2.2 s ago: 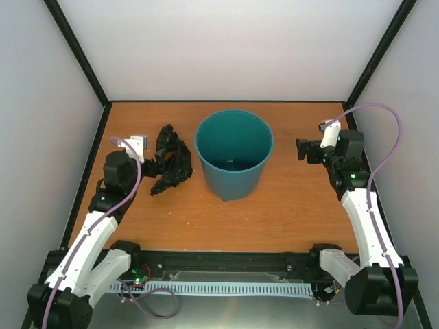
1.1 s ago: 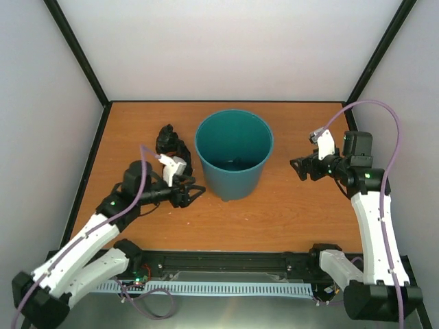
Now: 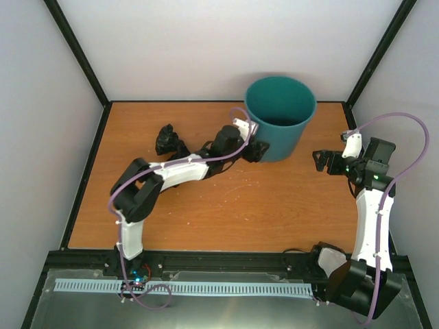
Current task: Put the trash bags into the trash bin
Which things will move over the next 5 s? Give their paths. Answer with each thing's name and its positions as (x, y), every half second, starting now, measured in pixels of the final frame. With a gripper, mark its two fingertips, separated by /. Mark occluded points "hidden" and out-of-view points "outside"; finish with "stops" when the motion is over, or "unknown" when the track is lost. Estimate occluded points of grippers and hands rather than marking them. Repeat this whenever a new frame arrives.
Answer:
teal trash bin: (280, 117) (287, 112) stops
black trash bag: (173, 160) (173, 160) (173, 159) (201, 163) (220, 172) (212, 184) (208, 186) (205, 184) (210, 176) (225, 173) (232, 170)
robot's left gripper: (255, 139)/(269, 146) (225, 146)/(245, 152) (169, 175)/(190, 174) (200, 176)/(200, 176) (217, 171)/(217, 171) (201, 194)/(201, 194) (196, 197)/(196, 197) (195, 196)/(195, 196) (181, 172)/(200, 174) (202, 194)/(217, 204) (223, 203)/(233, 222)
robot's right gripper: (314, 154)/(339, 155) (309, 156)/(332, 154) (304, 161)/(325, 157) (301, 162)/(322, 158) (296, 166)/(313, 157) (256, 193)/(261, 176) (239, 200)/(240, 181) (221, 200)/(221, 182) (219, 148)/(219, 147) (230, 144)/(230, 143) (232, 143)/(232, 143)

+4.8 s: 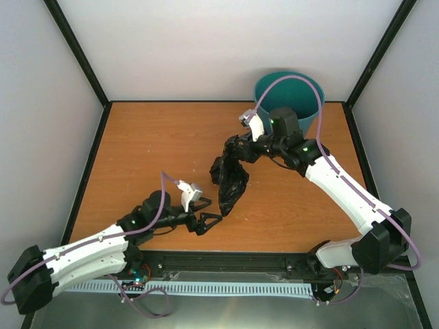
black trash bag: (231, 173) (233, 165) (229, 132) (238, 162) (238, 166) (239, 165) (235, 158) (241, 76) (232, 141) (246, 177) (224, 89)
robot's left gripper: (212, 203)/(222, 218) (227, 179)/(235, 184) (186, 123)/(189, 124) (199, 189)/(216, 196) (203, 192)/(220, 202) (217, 180)/(222, 183) (210, 163)/(210, 163) (207, 77)/(207, 77) (207, 199)/(207, 199) (202, 169)/(202, 169) (198, 71)/(198, 71)
robot's right gripper: (232, 143)/(232, 143) (237, 141)/(237, 141) (278, 111)/(278, 111) (269, 171)/(269, 171) (271, 157)/(272, 157) (276, 148)/(276, 147) (278, 146)/(278, 146) (288, 59)/(288, 59) (263, 179)/(263, 179) (262, 168)/(262, 168) (261, 64)/(261, 64)

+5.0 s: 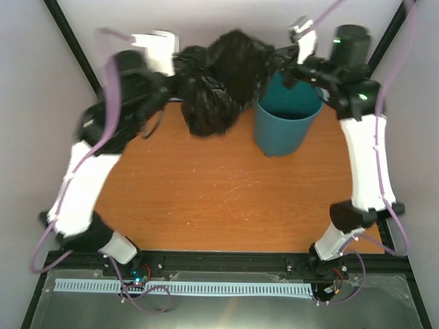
black trash bag: (222, 80) (233, 87) (220, 182) (227, 176) (216, 91) (203, 89) (210, 171) (213, 174) (196, 82) (199, 100) (215, 157)
robot's left gripper: (191, 60)/(191, 60) (205, 171)/(205, 171) (187, 156)/(187, 156) (184, 135)/(184, 135) (139, 74)/(139, 74) (182, 164)/(182, 164) (173, 155)/(173, 155) (178, 122)/(178, 122) (114, 81)/(114, 81) (171, 155)/(171, 155) (165, 149)/(168, 150)
robot's right gripper: (266, 56)/(267, 56) (254, 151)/(255, 150) (264, 172)/(264, 172) (251, 126)/(252, 125) (276, 56)/(276, 55) (245, 142)/(246, 141) (257, 155)/(257, 154) (239, 115)/(240, 115) (266, 74)/(266, 74) (239, 153)/(239, 152) (242, 142)/(242, 142)

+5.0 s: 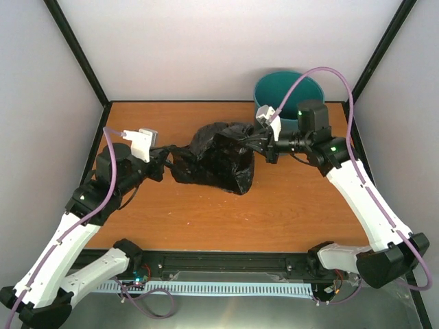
teal trash bin: (287, 112) (287, 112) (287, 112) (287, 112) (287, 112) (287, 112) (287, 112) (287, 112) (287, 112) (286, 112) (277, 124)
black trash bag: (215, 157) (211, 160) (211, 163) (218, 165) (230, 166) (233, 166) (227, 159) (207, 156) (190, 163) (185, 173) (194, 169)
robot's left gripper: (165, 149)/(168, 150) (146, 136)/(170, 144) (189, 142)/(201, 156) (221, 160)/(233, 178) (243, 165)/(249, 178) (244, 170)/(244, 170) (221, 160)/(221, 160) (192, 142)/(192, 142) (181, 136)/(181, 136) (180, 136)/(180, 136) (174, 134)/(174, 134)
robot's right gripper: (242, 142)/(242, 142) (240, 135)/(241, 134) (237, 121)/(237, 121) (241, 127)/(242, 126) (243, 128)/(243, 127) (244, 127)/(245, 126) (266, 118)/(283, 105) (269, 109)/(290, 96) (272, 118)/(285, 107) (272, 123)/(279, 116) (262, 132)/(263, 130)

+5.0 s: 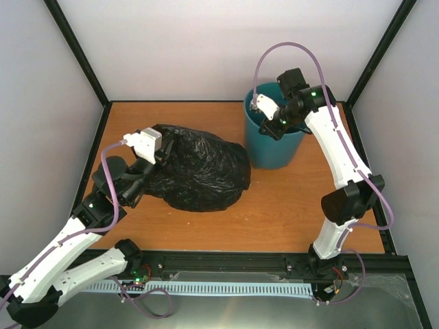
teal trash bin: (276, 124) (265, 143) (252, 155) (252, 156) (254, 156) (254, 156) (252, 157) (248, 158) stops
black trash bag: (194, 169) (168, 158) (131, 159) (124, 155) (149, 119) (182, 100) (210, 103) (232, 108) (235, 111) (230, 113) (231, 117)
robot's left gripper: (173, 134)/(173, 134) (141, 131)/(141, 131) (129, 119)/(129, 119) (137, 94)/(137, 94) (155, 46)/(155, 46) (209, 27)/(209, 27) (233, 35)/(233, 35) (273, 47)/(273, 47) (247, 56)/(247, 56) (238, 72)/(238, 72) (231, 84)/(231, 84)
robot's right gripper: (260, 133)/(262, 131) (254, 155)/(255, 153) (245, 178)/(246, 175) (253, 167)/(261, 146) (314, 123)/(328, 122) (293, 142)/(300, 141) (276, 145)/(283, 143) (270, 148)/(278, 146) (270, 148)/(279, 145) (286, 135)/(299, 132) (301, 132)/(315, 123)

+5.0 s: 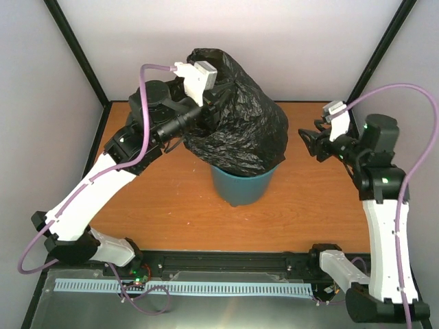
black trash bag: (231, 117) (230, 117) (228, 117) (224, 119) (219, 117) (231, 119) (228, 117) (223, 117) stops
robot's left gripper: (232, 84)/(232, 84) (230, 84)/(232, 86) (233, 87)/(234, 88) (220, 83)/(234, 95) (169, 81)/(196, 100) (223, 96)/(244, 114) (167, 84)/(194, 110) (128, 110)/(162, 116) (125, 115)/(159, 117) (129, 83)/(162, 76) (135, 99)/(160, 90)
robot's right gripper: (300, 131)/(315, 122) (294, 155)/(298, 149) (263, 161)/(265, 157) (259, 161)/(263, 154) (280, 149)/(288, 139) (300, 110)/(311, 105) (295, 119)/(303, 116) (279, 135)/(285, 130) (276, 145)/(283, 138) (279, 155)/(289, 142) (276, 165)/(284, 150)

